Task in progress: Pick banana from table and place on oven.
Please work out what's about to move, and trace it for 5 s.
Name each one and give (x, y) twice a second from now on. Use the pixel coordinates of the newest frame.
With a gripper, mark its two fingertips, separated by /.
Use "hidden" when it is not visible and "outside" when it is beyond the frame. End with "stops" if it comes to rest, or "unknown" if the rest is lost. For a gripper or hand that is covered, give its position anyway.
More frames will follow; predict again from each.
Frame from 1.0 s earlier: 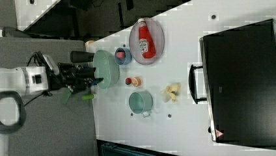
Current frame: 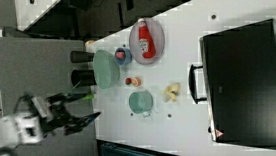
peeled yellow toy banana: (171, 92) (171, 92) (171, 92) (171, 92) (171, 91) (163, 89) (147, 86) (103, 88) (110, 82) (152, 87) (196, 100)
black robot gripper: (88, 94)/(101, 112) (115, 89)/(127, 105) (142, 84)/(153, 98) (159, 83)/(168, 94) (164, 87)/(169, 94) (158, 87)/(162, 92) (141, 85)/(146, 90) (98, 88)/(103, 94) (105, 80)/(110, 87) (148, 86)/(153, 93) (195, 100)/(199, 106)

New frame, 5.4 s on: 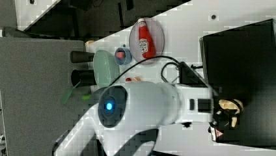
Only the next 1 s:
peeled yellow toy banana: (229, 109) (232, 109) (236, 109)
black robot gripper: (229, 110)/(233, 115) (170, 100)/(178, 113) (111, 90)/(123, 111)

